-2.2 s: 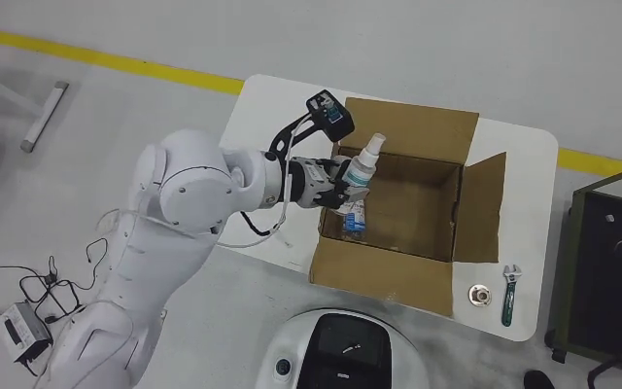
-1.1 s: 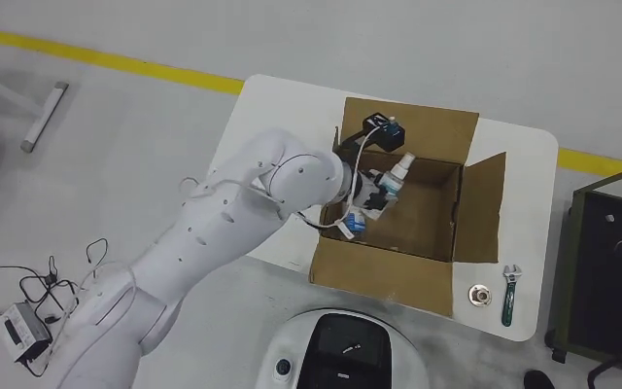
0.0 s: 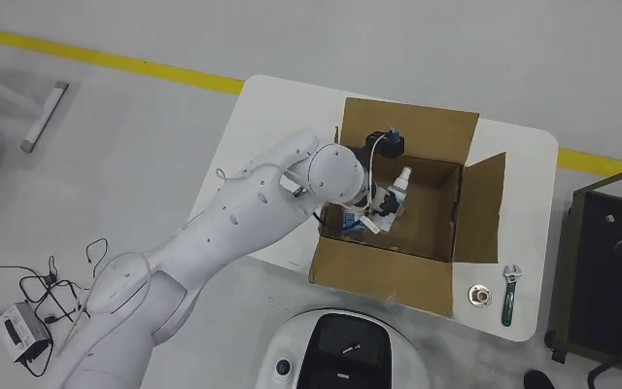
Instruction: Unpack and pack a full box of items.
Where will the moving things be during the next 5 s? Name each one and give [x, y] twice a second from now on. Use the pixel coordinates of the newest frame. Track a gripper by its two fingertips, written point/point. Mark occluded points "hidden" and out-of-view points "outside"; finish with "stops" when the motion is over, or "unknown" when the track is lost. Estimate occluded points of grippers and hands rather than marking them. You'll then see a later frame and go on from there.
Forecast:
white spray bottle: [394, 199] [389, 201] [385, 203] [389, 205] [405, 208] [421, 211] stops
left gripper: [402, 209]/[387, 194] [399, 209]/[382, 197] [395, 209]/[378, 199] [391, 204]/[374, 196] [388, 190]/[373, 187] [385, 176]/[371, 177] [369, 169]/[356, 172] [358, 166]/[345, 170] stops
right gripper: outside outside outside outside outside outside outside outside outside [584, 295]/[603, 281] [562, 303]/[578, 289]

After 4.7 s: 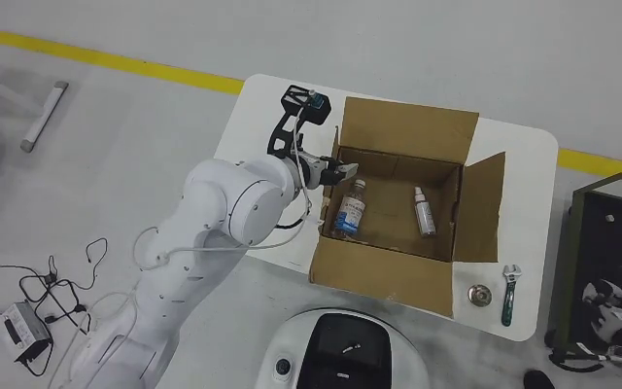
round metal flange: [479, 296] [479, 296] [479, 296] [479, 296] [479, 296] [479, 296] [479, 296] [479, 296] [479, 296] [482, 294] [493, 289]
right gripper: [584, 295]/[603, 281] [547, 308]/[561, 294] [505, 308]/[523, 294] [481, 304]/[502, 290] [473, 301]/[495, 289] [472, 299]/[494, 289] [472, 299]/[491, 289] [473, 299]/[489, 290] [474, 300]/[488, 290] [478, 300]/[489, 290] [490, 295]/[501, 284]

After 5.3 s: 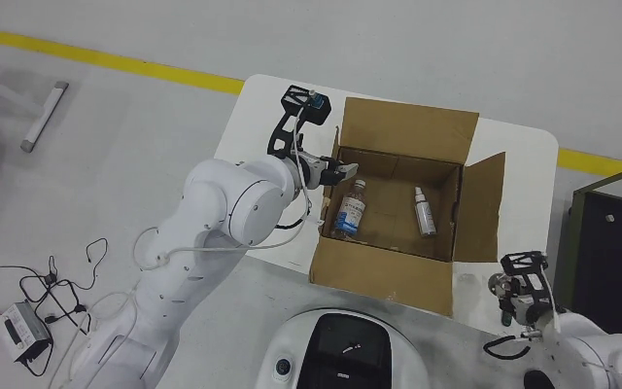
round metal flange: [501, 285] [542, 252] [549, 235] [528, 221] [476, 206] [432, 200] [418, 205] [398, 211] [389, 212] stops
left gripper: [358, 166]/[345, 170] [358, 166]/[345, 170] [358, 166]/[345, 170] [325, 134]/[312, 139] [303, 113]/[290, 119] [303, 113]/[290, 119] [296, 109]/[282, 115] [285, 102]/[271, 110] stops
right gripper: [498, 292]/[507, 281] [537, 258]/[549, 247] [544, 242]/[557, 230] [524, 229]/[536, 217] [472, 215]/[483, 203] [428, 209]/[437, 197] [413, 213]/[424, 202] [393, 218]/[404, 207] [385, 218]/[396, 207] [379, 216]/[398, 201] [445, 212]/[461, 187]

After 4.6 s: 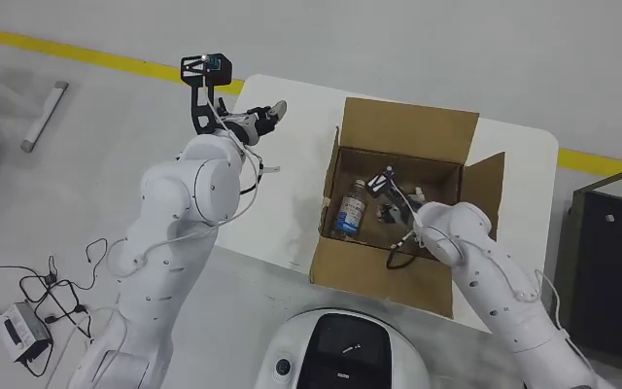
green-handled adjustable wrench: hidden [509, 295] [509, 295] [509, 295] [509, 295] [509, 295] [509, 295] [510, 295] [532, 277] [563, 255] [600, 218]
right gripper: [378, 216]/[398, 199] [462, 211]/[476, 183] [522, 253]/[533, 226] [544, 304]/[553, 283] [528, 310]/[541, 294] [513, 307]/[531, 296] [503, 304]/[522, 296] [506, 301]/[515, 297] [527, 286]/[537, 280] [556, 265]/[567, 259] [588, 234]/[601, 225]

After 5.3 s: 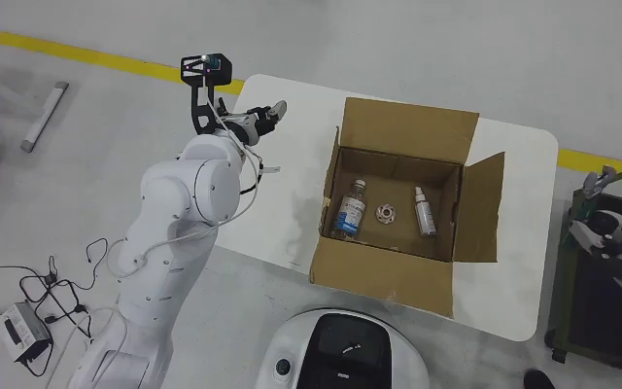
green-handled adjustable wrench: [585, 206] [565, 204] [464, 201] [440, 211] [418, 218] [406, 221] stops
left gripper: [285, 102]/[271, 110] [285, 102]/[271, 110] [285, 102]/[271, 110] [285, 102]/[271, 110] [285, 102]/[271, 110] [285, 102]/[271, 110] [285, 102]/[271, 110] [289, 114]/[270, 115] [296, 133]/[267, 125] [301, 144]/[280, 137] [306, 153]/[297, 150]
right gripper: [571, 226]/[585, 218] [552, 221]/[567, 212] [458, 215]/[468, 207] [436, 221]/[445, 214] [427, 224]/[447, 213] [449, 197]/[464, 185] [529, 197]/[538, 188] [543, 212]/[552, 204] [495, 217]/[501, 207] [468, 223]/[474, 214] [447, 228]/[452, 221]

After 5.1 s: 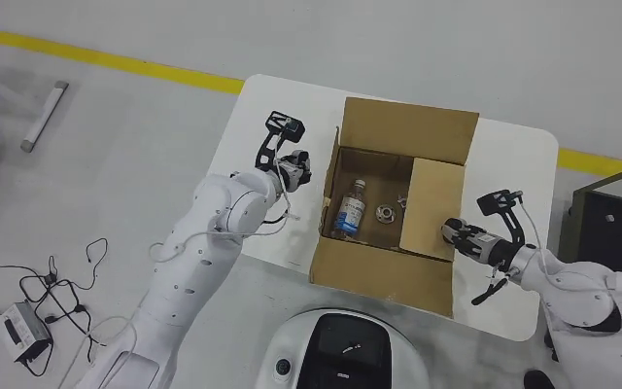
left gripper: [307, 155]/[300, 153] [339, 170]/[334, 167] [354, 181]/[349, 179] [363, 189]/[356, 185] [347, 186]/[328, 170] [330, 183]/[300, 156] [317, 182]/[278, 145] [311, 205]/[283, 160] [302, 243]/[294, 188] [303, 268]/[304, 216] [310, 285]/[318, 238]
right gripper: [443, 230]/[448, 223] [451, 229]/[456, 222] [466, 229]/[471, 222] [476, 228]/[482, 221] [473, 224]/[479, 217] [469, 221]/[476, 213] [468, 219]/[475, 212] [470, 225]/[477, 217] [467, 228]/[474, 220] stops

